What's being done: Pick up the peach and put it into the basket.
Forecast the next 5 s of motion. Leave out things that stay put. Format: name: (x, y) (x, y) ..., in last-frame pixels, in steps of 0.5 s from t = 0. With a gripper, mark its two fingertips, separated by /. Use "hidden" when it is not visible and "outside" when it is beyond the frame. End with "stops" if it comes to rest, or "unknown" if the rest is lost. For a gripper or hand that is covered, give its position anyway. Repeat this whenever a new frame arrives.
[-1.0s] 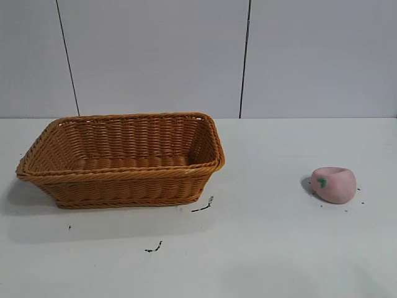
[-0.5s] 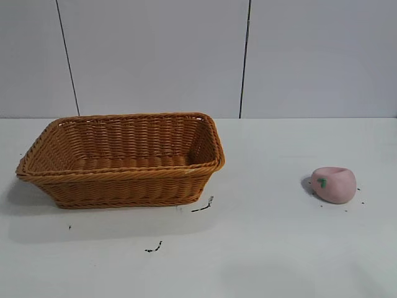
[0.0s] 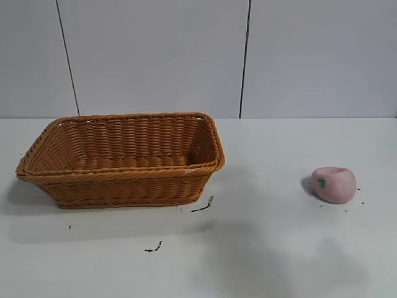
pink peach with green leaf: (334, 185) (334, 185) (334, 185) (334, 184) (336, 179) (339, 137) (311, 64) (201, 64) (138, 133) (143, 162) (145, 158)
black robot gripper: outside outside (308, 163)/(364, 165) (308, 180)/(358, 180) (323, 182)/(345, 177) (330, 143)/(343, 137) (301, 70)/(314, 63) (192, 70)/(204, 63) (127, 137)/(143, 130) (116, 151)/(161, 138) (142, 83)/(192, 79)

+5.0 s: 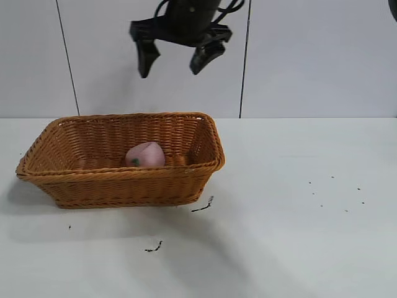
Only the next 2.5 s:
black robot gripper: (144, 78)/(195, 74) (271, 72)/(319, 73) (301, 59)/(354, 61) outside outside outside

